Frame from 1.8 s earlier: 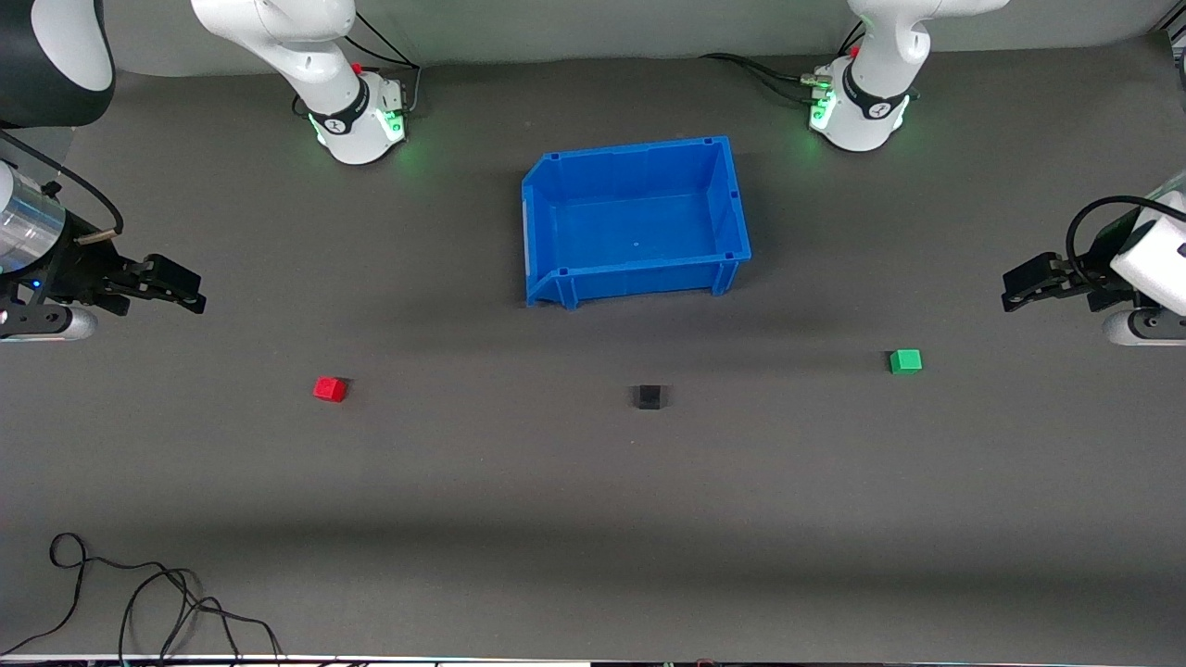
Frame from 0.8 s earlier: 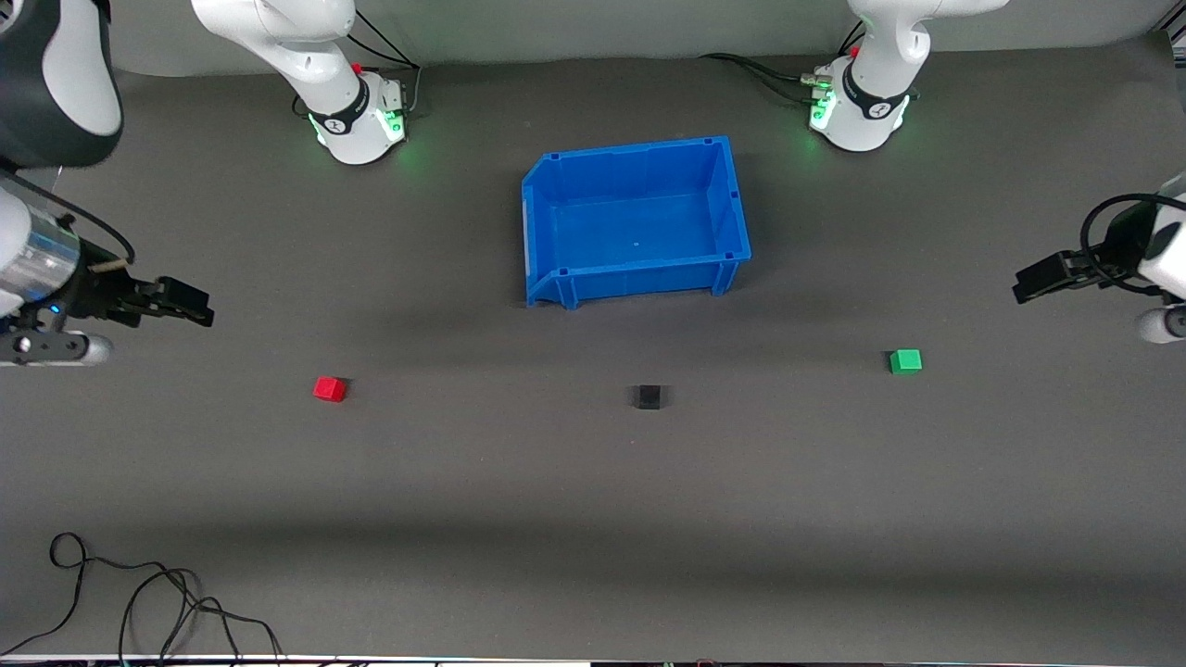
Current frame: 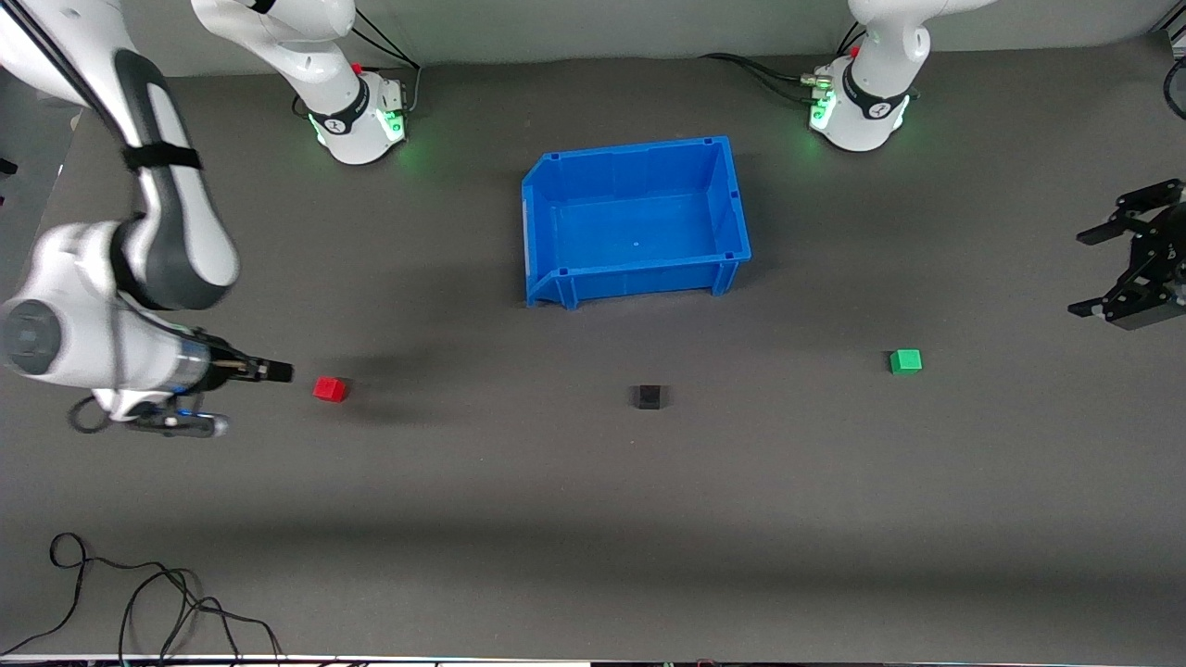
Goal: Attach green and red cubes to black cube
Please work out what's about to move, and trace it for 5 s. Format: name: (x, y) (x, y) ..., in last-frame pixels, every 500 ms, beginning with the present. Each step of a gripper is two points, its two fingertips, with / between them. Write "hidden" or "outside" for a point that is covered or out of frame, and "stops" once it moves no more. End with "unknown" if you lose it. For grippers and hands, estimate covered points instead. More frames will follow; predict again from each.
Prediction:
red cube: (330, 389) (330, 389) (330, 389) (330, 389) (331, 386) (358, 388) (406, 387) (475, 382) (511, 379) (520, 390) (549, 414)
green cube: (904, 361) (904, 361) (904, 361) (904, 361) (904, 361) (904, 361) (895, 367) (875, 380) (829, 385) (751, 387) (696, 395)
robot's left gripper: (1072, 310)/(1079, 244) (1047, 328)/(1034, 266) (994, 350)/(977, 295) (962, 368)/(949, 318) (934, 376)/(921, 330) (917, 381)/(906, 336) (911, 376)/(903, 344) (906, 381)/(901, 363) (824, 396)/(823, 377) (747, 401)/(746, 382) (696, 406)/(695, 388)
robot's right gripper: (242, 371)/(291, 376) (297, 379)/(343, 383) (309, 378)/(349, 389) (306, 390)/(344, 398) (316, 393)/(339, 398) (321, 395)/(339, 401) (407, 385)/(422, 400) (509, 381)/(519, 399) (495, 362)/(506, 381) (504, 380)/(513, 401) (544, 411)/(551, 431)

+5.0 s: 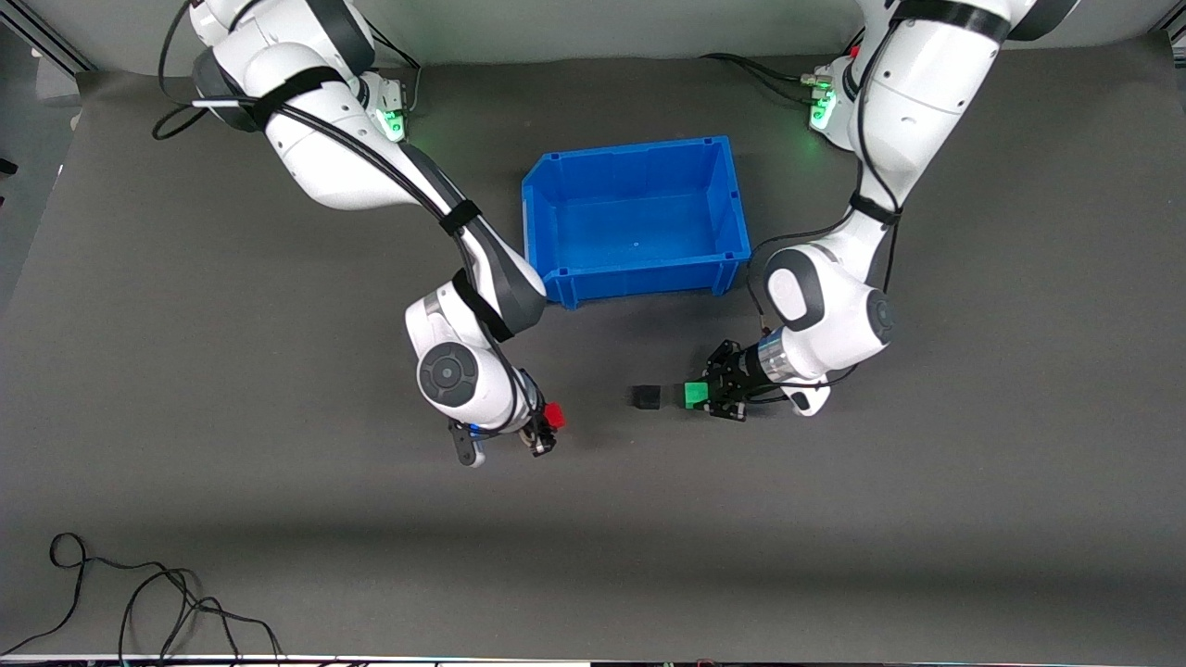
red cube: (550, 415) (607, 412) (623, 406) stops
green cube: (695, 395) (676, 398) (672, 400) stops
robot's left gripper: (695, 406)/(694, 388) (676, 411)/(675, 393) (670, 409)/(668, 391) (671, 417)/(668, 398) (668, 421)/(663, 391) (705, 443)/(696, 395) (835, 433)/(844, 383) (912, 379)/(946, 338) (964, 334)/(1025, 314) (977, 308)/(1051, 311) (987, 302)/(1063, 305)
robot's right gripper: (545, 411)/(552, 431) (603, 409)/(608, 429) (619, 401)/(624, 420) (622, 401)/(627, 420) (621, 403)/(626, 423) (617, 395)/(628, 438) (569, 440)/(585, 488) (445, 439)/(485, 472) (306, 408)/(356, 422) (222, 360)/(280, 357) (190, 347)/(253, 343)

